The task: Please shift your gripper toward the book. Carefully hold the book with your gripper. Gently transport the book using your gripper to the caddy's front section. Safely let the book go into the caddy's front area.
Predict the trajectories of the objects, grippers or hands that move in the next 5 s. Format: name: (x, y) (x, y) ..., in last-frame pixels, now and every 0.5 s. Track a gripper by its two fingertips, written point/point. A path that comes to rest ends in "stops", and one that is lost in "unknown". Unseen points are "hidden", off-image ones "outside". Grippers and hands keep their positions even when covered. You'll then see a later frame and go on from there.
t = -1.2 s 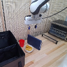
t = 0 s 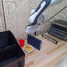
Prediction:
dark blue book: (34, 42) (35, 42) (35, 42) (35, 42) (36, 40) (37, 36) (38, 32) (39, 28) (37, 27) (33, 27) (31, 26)
gripper: (35, 34)/(31, 36) (36, 38)/(32, 39) (37, 39)/(32, 40) (35, 40)/(33, 40) (36, 39)/(33, 39) (37, 34)/(35, 34) (38, 29)/(36, 29) (39, 26)/(36, 26) (36, 25)/(33, 24) (33, 24)/(30, 24) (32, 21)/(29, 21)

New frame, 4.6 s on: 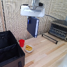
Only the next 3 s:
dark blue book: (33, 26) (31, 25) (27, 27) (21, 30) (16, 35) (12, 42) (8, 46)
gripper: (33, 24)/(30, 23) (32, 21)/(29, 21) (29, 23)/(26, 23) (25, 26)/(22, 25) (20, 30)/(18, 28) (15, 35)/(13, 34) (13, 41)/(11, 40)

